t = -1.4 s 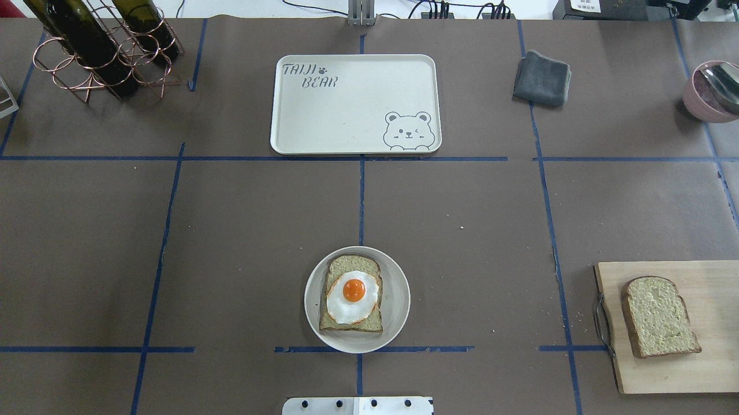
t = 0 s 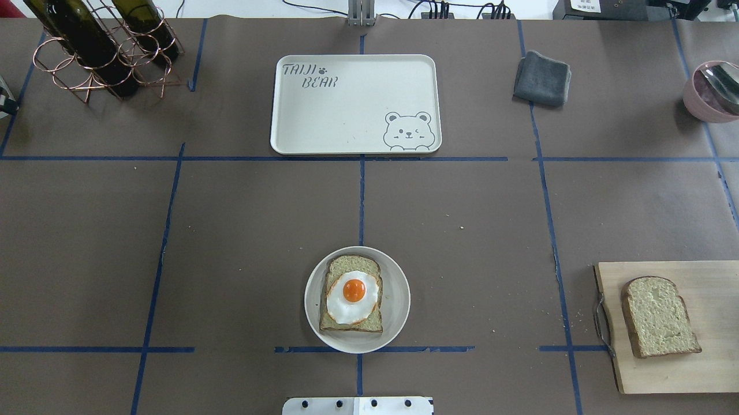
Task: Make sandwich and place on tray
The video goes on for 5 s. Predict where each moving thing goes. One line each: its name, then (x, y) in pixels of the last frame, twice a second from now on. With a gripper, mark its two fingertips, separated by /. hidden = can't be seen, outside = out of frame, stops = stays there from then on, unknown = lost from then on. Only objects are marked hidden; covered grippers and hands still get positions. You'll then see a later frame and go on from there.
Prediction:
plain bread slice: (659, 317) (659, 317) (659, 317) (659, 317) (659, 317) (659, 317) (659, 317) (660, 317) (665, 317) (660, 317) (645, 307)
robot's left gripper: outside/(4, 114) (81, 142)/(126, 138) (182, 179)/(227, 168) (213, 192)/(258, 179) stops
robot's right gripper: outside (727, 139)/outside (673, 178)/(717, 181) (661, 246)/(702, 248) (684, 296)/(726, 293) (683, 308)/(716, 304) (671, 307)/(702, 303) (668, 313)/(697, 308) (675, 314)/(685, 312) (675, 313)/(678, 312) (667, 294)/(670, 294)

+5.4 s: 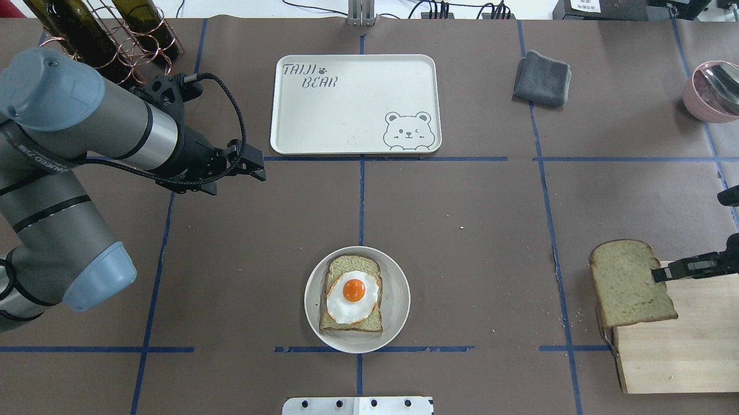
plain bread slice: (630, 284) (493, 273) (387, 271) (354, 283) stops
robot's left gripper: (217, 191)/(262, 177) (217, 192)/(262, 178) (214, 193)/(259, 180) (213, 194)/(257, 181) (213, 194)/(257, 181) (217, 195)/(262, 182) (241, 225)/(282, 215) (268, 267)/(301, 260) (285, 285)/(312, 281) (292, 294)/(314, 291) (299, 306)/(316, 303)
robot's right gripper: (618, 250)/(620, 250) (503, 238)/(506, 239) (406, 271)/(409, 271) (377, 279)/(380, 279) (377, 284)/(381, 285) (365, 268)/(403, 271) (400, 234)/(446, 242) (426, 223)/(474, 229) stops

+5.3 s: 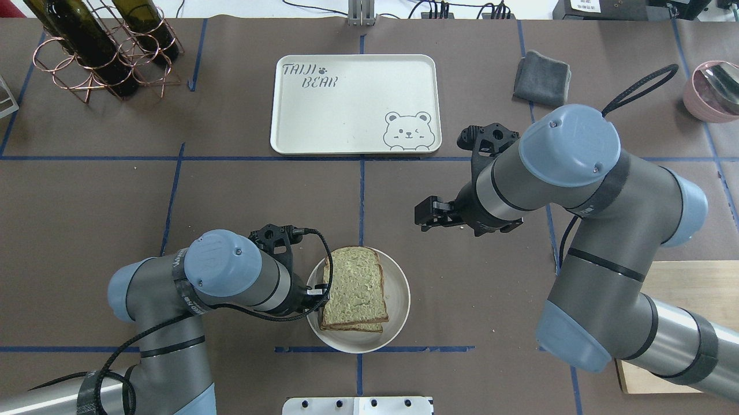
plain bread slice: (352, 287) (359, 283) (365, 280) (367, 270) (358, 236) (340, 175) (352, 106) (354, 80) (353, 81) (353, 86) (352, 87)
round white plate: (357, 300) (362, 296) (368, 293) (370, 283) (363, 249) (348, 188) (358, 120) (359, 93) stops
bread slice with fried egg: (352, 295) (357, 292) (362, 289) (364, 279) (357, 247) (342, 187) (354, 120) (355, 94) stops
robot's left gripper: (302, 310)/(317, 308) (309, 312)/(318, 310) (316, 305)/(318, 305) (324, 301)/(326, 301) (313, 270)/(315, 269) (301, 201)/(303, 200) (317, 147)/(319, 146) (326, 125)/(327, 124) (331, 128)/(332, 126) (329, 130)/(332, 127) (300, 139)/(307, 131)
robot's right gripper: (425, 226)/(473, 230) (425, 225)/(473, 230) (433, 221)/(481, 225) (473, 221)/(521, 220) (524, 224)/(571, 217) (576, 210)/(621, 199) (606, 194)/(652, 182) (639, 186)/(684, 174) (644, 184)/(689, 173) stops

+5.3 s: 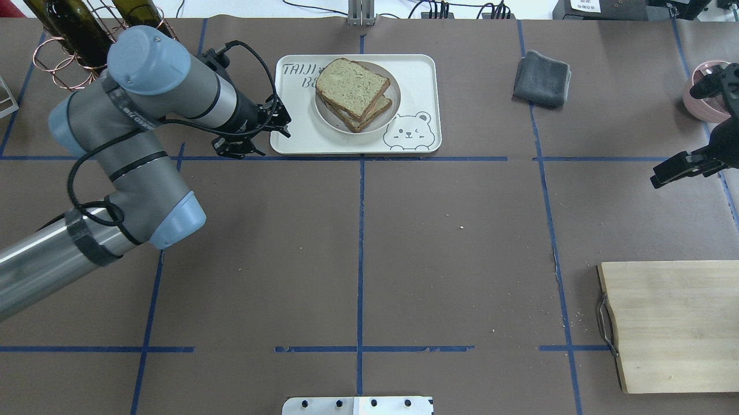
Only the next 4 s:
robot's left gripper: (270, 151)/(289, 136) (174, 141)/(222, 126) (27, 107)/(81, 111) outside outside outside outside stops
robot's right gripper: (655, 184)/(701, 173) (724, 181)/outside outside outside outside outside stops

